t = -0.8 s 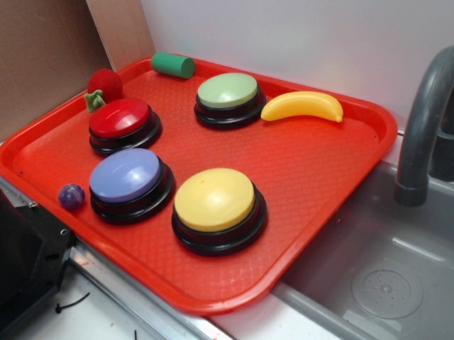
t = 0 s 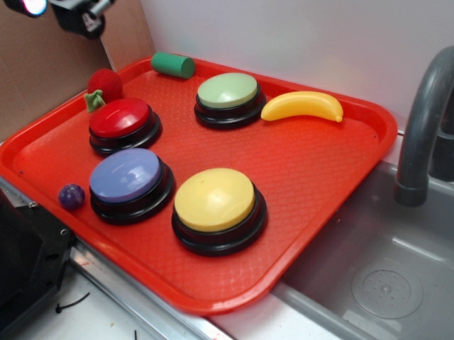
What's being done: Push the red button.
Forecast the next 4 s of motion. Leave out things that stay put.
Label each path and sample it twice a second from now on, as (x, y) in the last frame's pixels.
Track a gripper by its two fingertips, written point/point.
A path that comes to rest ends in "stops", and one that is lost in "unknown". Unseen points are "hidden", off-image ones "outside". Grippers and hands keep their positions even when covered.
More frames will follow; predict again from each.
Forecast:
robot's right gripper: (41, 15)/(89, 30) (64, 81)/(106, 97) (102, 102)/(134, 118) (94, 105)/(124, 120) (86, 69)/(117, 85) (85, 53)/(119, 69) (78, 41)/(112, 56) (65, 22)/(101, 36) (58, 9)/(94, 23)

